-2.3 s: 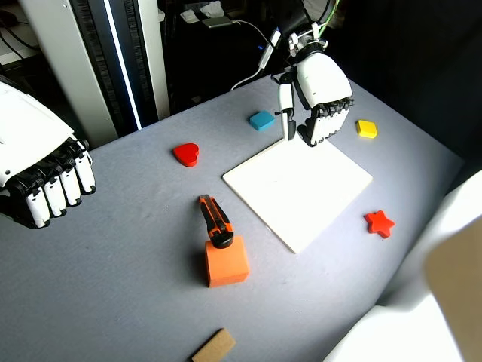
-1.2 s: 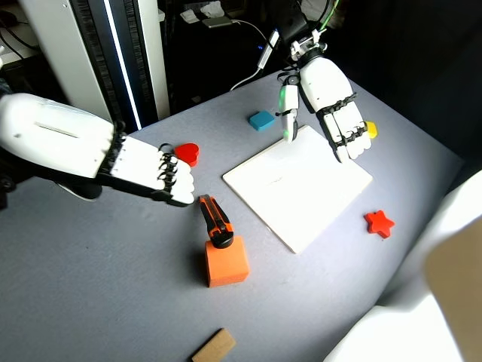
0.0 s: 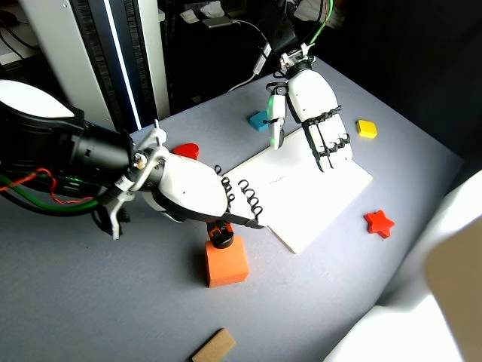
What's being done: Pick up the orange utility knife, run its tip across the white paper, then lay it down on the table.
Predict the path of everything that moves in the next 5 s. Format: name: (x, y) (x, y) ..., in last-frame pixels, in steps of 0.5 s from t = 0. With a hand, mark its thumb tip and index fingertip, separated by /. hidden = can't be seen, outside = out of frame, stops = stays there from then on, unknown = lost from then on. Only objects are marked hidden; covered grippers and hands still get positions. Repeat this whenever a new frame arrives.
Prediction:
orange and black utility knife: (216, 222) (216, 222) (216, 222) (215, 221) hidden hidden hidden hidden hidden (312, 181) (311, 179)
orange cube: (227, 262) (227, 262) (227, 262) (227, 262) (215, 265) (204, 267) (202, 266) stops
left robot hand: (191, 211)/(254, 195) (200, 218)/(260, 201) (197, 223)/(253, 209) (198, 222)/(249, 210) (206, 220)/(240, 211) (216, 220)/(237, 213) (237, 227)/(256, 221) (258, 233)/(275, 229) (294, 220)/(307, 213) (313, 185)/(326, 178) (313, 172)/(329, 165)
right robot hand: (275, 149)/(326, 171) (274, 149)/(325, 173) (270, 149)/(319, 173) (271, 150)/(322, 174) (272, 151)/(323, 174) (278, 152)/(328, 174) (298, 157)/(351, 177) (319, 162)/(373, 179) (343, 160)/(398, 174) (347, 162)/(403, 174) (348, 162)/(404, 172)

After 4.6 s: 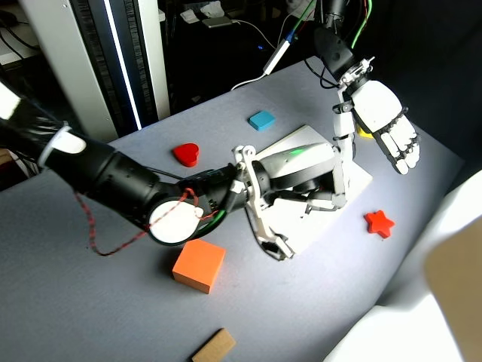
orange and black utility knife: (312, 181) (310, 178) (312, 181) (306, 190) (301, 198) (300, 204) hidden hidden hidden hidden (183, 195)
left robot hand: (317, 178)/(330, 170) (312, 171)/(329, 164) (313, 173)/(328, 166) (307, 182)/(321, 174) (301, 189)/(315, 181) (300, 194)/(316, 186) (328, 183)/(344, 175) (297, 174)/(314, 171) (257, 167)/(275, 166) (213, 170)/(233, 170) (183, 184)/(205, 185)
right robot hand: (348, 163)/(404, 173) (348, 162)/(404, 172) (345, 161)/(399, 173) (344, 160)/(398, 173) (343, 159)/(397, 173) (343, 159)/(397, 173) (338, 157)/(392, 176) (304, 157)/(352, 185) (275, 156)/(320, 185) (268, 157)/(317, 185) (269, 159)/(319, 186)

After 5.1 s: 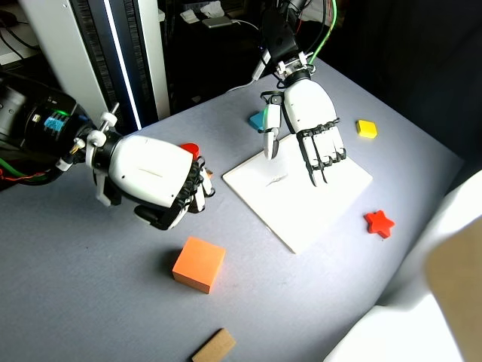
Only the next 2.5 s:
orange and black utility knife: (183, 195) (187, 209) (191, 224) (194, 235) stops
left robot hand: (178, 188)/(200, 189) (174, 195)/(213, 194) (169, 201)/(226, 200) (160, 205)/(227, 204) (134, 200)/(178, 202) (122, 190)/(153, 196)
right robot hand: (270, 159)/(319, 186) (271, 160)/(321, 186) (273, 160)/(324, 186) (273, 160)/(322, 184) (265, 158)/(303, 175) (261, 154)/(284, 161)

